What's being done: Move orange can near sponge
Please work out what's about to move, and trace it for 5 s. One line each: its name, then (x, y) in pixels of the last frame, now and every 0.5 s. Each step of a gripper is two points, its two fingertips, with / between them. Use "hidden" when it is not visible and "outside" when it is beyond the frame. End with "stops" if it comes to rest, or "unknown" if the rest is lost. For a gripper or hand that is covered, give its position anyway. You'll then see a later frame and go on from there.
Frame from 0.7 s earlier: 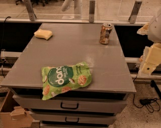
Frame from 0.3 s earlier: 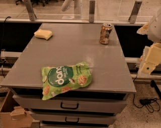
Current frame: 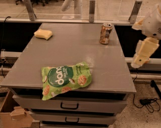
orange soda can: (106, 34) (106, 34) (106, 34) (106, 34) (106, 34) (106, 34) (105, 33) (104, 33) (105, 29) (105, 25) (94, 25)
robot gripper: (135, 66)/(132, 27) (123, 49)/(126, 15) (118, 43)/(125, 11) (116, 43)/(125, 14) (111, 42)/(123, 19) (105, 41)/(116, 22) (102, 39)/(111, 24) (100, 36)/(105, 27) (100, 31)/(104, 25) (100, 28)/(105, 21) (89, 27)/(94, 21)

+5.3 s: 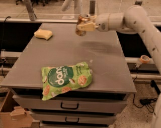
orange soda can: (83, 24) (73, 23) (67, 23) (59, 23) (57, 25) (57, 27) (57, 29) (57, 30) stops
robot gripper: (78, 27)/(83, 20) (68, 26)/(73, 19) (63, 26)/(67, 19) (53, 25)/(58, 19) (52, 28)/(56, 21) (52, 30)/(56, 24) (53, 32)/(56, 25) (53, 33)/(56, 26) (52, 33)/(55, 26) (54, 35)/(59, 24) (59, 37)/(67, 21)

